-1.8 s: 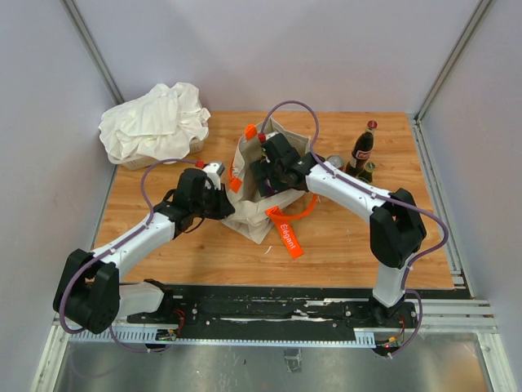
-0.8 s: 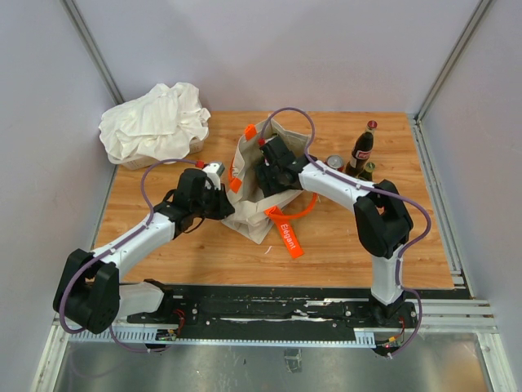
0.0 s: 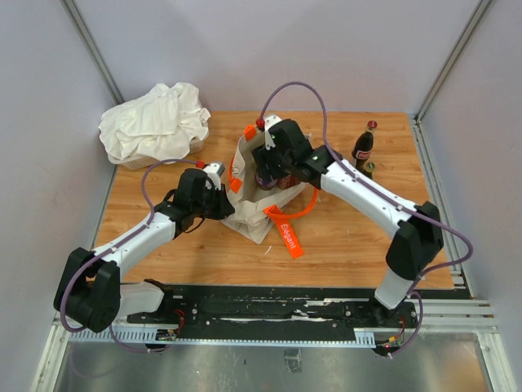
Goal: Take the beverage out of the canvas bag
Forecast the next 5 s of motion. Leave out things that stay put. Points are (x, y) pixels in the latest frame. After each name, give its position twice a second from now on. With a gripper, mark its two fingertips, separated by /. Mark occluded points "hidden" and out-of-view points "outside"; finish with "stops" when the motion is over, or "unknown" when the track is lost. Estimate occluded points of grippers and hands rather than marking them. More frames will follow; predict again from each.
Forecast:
purple soda can: (265, 176) hidden hidden hidden hidden (355, 220) stops
robot's right gripper: (262, 173)/(279, 164) (297, 143)/(320, 134) (348, 175)/(373, 172) (349, 210)/(371, 211) (348, 212)/(368, 216) (344, 214)/(369, 220) (351, 195)/(381, 204) (349, 158)/(374, 163) (285, 140)/(306, 132) (264, 157)/(279, 148) (262, 161)/(276, 152)

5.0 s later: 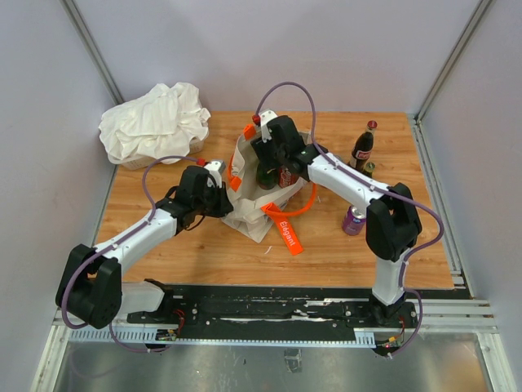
green bottle with yellow label: (266, 171) (267, 171) (267, 170) (276, 146) (323, 131) (353, 167) (345, 185) (337, 190) (330, 194) stops
robot's right gripper: (262, 160)/(276, 152) (259, 156)/(271, 150) (260, 155)/(267, 151) (262, 140)/(269, 135) (316, 109)/(327, 104) (348, 135)/(359, 132) (340, 155)/(350, 152) (327, 169)/(336, 167) (326, 168)/(335, 167) (328, 174)/(336, 174) (321, 158)/(345, 155)

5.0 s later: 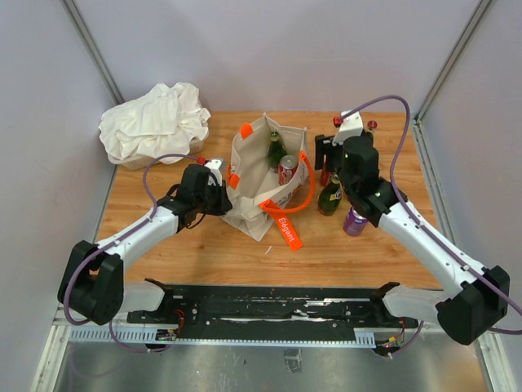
robot's left gripper: (229, 205)/(231, 205) (225, 201)/(235, 203) (220, 186)/(244, 193) (225, 192)/(246, 198) (226, 195)/(246, 201) (226, 195)/(246, 201) (226, 196)/(246, 201) (226, 195)/(246, 201) (226, 195)/(246, 200) (225, 195)/(243, 198) (224, 191)/(240, 193)
robot's right gripper: (317, 148)/(340, 144) (269, 137)/(281, 130) (272, 165)/(289, 156) (272, 172)/(297, 161) (274, 172)/(299, 161) (273, 159)/(299, 149) (274, 163)/(299, 152) (278, 168)/(303, 158) (283, 174)/(300, 168) (281, 166)/(298, 158) (281, 145)/(301, 134)

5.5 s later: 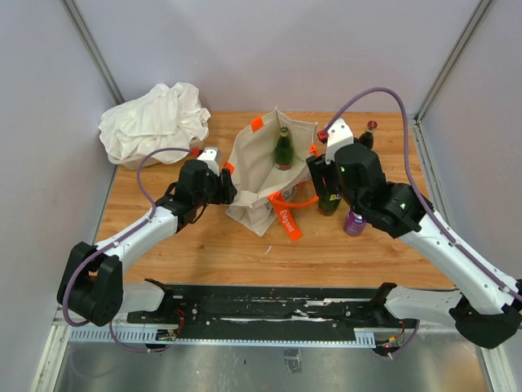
robot's left gripper: (220, 188)/(236, 190) (220, 188)/(235, 189) (219, 188)/(235, 189) (219, 188)/(235, 189) (219, 188)/(235, 189) (221, 188)/(232, 189) (220, 187)/(233, 188) (220, 187)/(233, 188) (220, 187)/(233, 188) (221, 187)/(232, 188) (216, 176)/(225, 177)
robot's right gripper: (315, 172)/(339, 161) (322, 213)/(344, 205) (319, 229)/(339, 222) (314, 233)/(340, 227) (309, 204)/(339, 196) (293, 146)/(310, 139) (274, 147)/(295, 138) (272, 133)/(295, 127) (273, 136)/(292, 132) (280, 134)/(287, 133) (270, 132)/(276, 129)

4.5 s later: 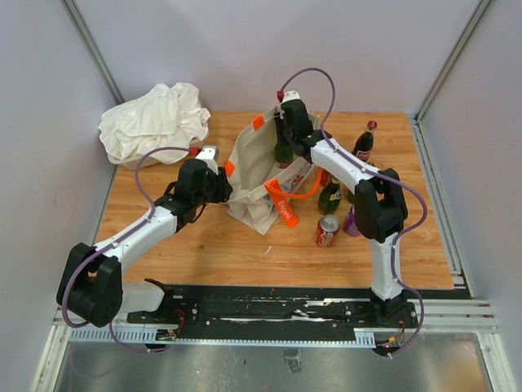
canvas bag with orange handles: (270, 168) (267, 164) (252, 156) (250, 153) stops
green glass bottle: (283, 149) (276, 146) (261, 112) (277, 142) (291, 171) (294, 198) (297, 203) stops
robot's left gripper: (221, 187)/(231, 188) (216, 176)/(225, 176) (201, 167)/(208, 167) (193, 163)/(208, 163) (199, 164)/(216, 164) (201, 165)/(224, 164) (199, 165)/(226, 164) (197, 162)/(223, 161) (190, 156)/(218, 155) (170, 140)/(202, 137) (123, 152)/(153, 139)
robot's right gripper: (280, 134)/(287, 133) (269, 131)/(275, 128) (256, 96)/(264, 90) (275, 115)/(283, 109) (284, 162)/(292, 157) (286, 185)/(293, 181) (292, 187)/(299, 184) (285, 190)/(308, 181) (283, 178)/(312, 167) (345, 138)/(380, 137) (411, 141)/(444, 154)

